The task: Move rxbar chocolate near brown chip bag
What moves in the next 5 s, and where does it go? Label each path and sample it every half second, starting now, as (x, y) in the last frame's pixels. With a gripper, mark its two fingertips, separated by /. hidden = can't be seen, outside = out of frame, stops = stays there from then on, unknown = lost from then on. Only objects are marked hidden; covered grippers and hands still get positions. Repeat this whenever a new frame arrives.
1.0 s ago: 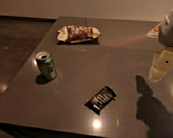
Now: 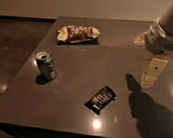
black rxbar chocolate bar: (101, 100) (101, 100) (101, 100) (101, 100) (101, 100) (101, 100) (101, 100) (105, 92) (109, 77) (109, 62) (108, 56)
robot gripper: (134, 42)/(145, 86) (121, 54)/(138, 99) (108, 66)/(131, 112) (97, 76)/(124, 123) (89, 82)/(117, 127) (90, 90)/(108, 118) (93, 96)/(104, 111) (97, 88)/(105, 101) (104, 71)/(108, 82) (103, 57)/(106, 67) (103, 50)/(105, 59)

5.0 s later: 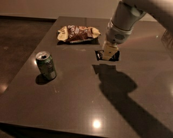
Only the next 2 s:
black rxbar chocolate bar: (108, 56) (107, 52) (105, 48) (103, 47) (101, 47)
robot gripper: (103, 50)/(105, 59) (103, 47)/(104, 56) (101, 43)/(101, 51) (99, 43)/(99, 51) (96, 43)/(96, 50)

